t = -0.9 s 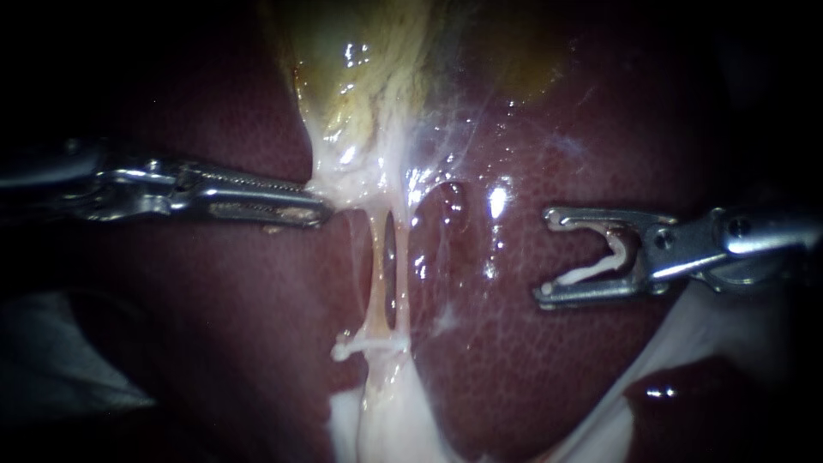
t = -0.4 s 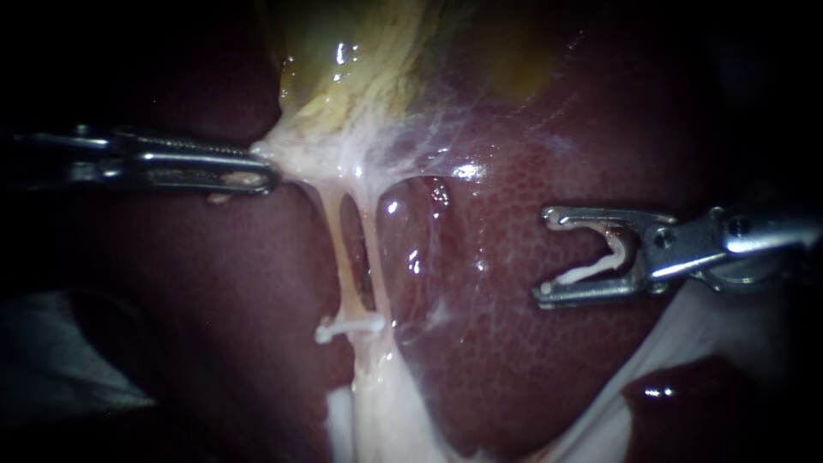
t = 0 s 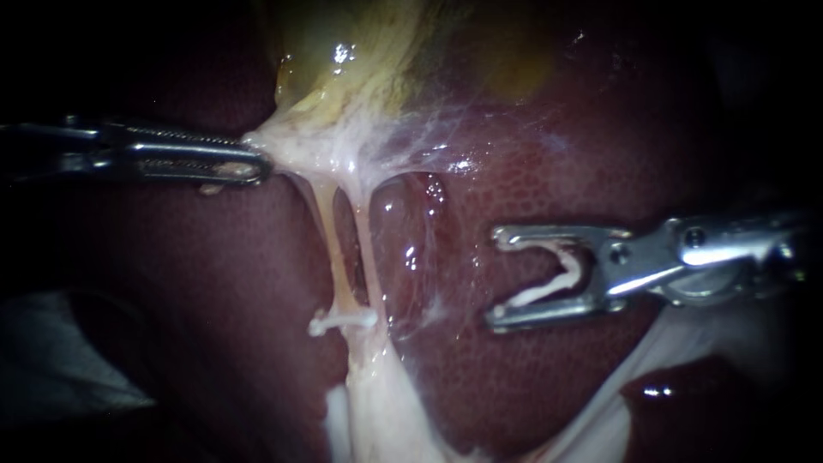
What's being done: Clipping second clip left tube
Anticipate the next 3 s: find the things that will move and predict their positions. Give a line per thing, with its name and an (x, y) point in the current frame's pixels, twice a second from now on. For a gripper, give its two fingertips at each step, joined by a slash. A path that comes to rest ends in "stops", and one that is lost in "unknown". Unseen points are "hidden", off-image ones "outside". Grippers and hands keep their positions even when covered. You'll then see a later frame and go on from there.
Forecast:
white surgical clip: (545, 273) (414, 304) (401, 300) (361, 314) (339, 326) (331, 325) (328, 323)
white surgical clip: (342, 320) (345, 320) (345, 320) (341, 331) (333, 341) (333, 349) (334, 352)
right gripper: (495, 237)/(490, 320) (372, 271)/(359, 345) (363, 269)/(351, 336) (316, 288)/(315, 356) (290, 302)/(294, 372) (282, 314)/(285, 357) (279, 322)/(282, 343)

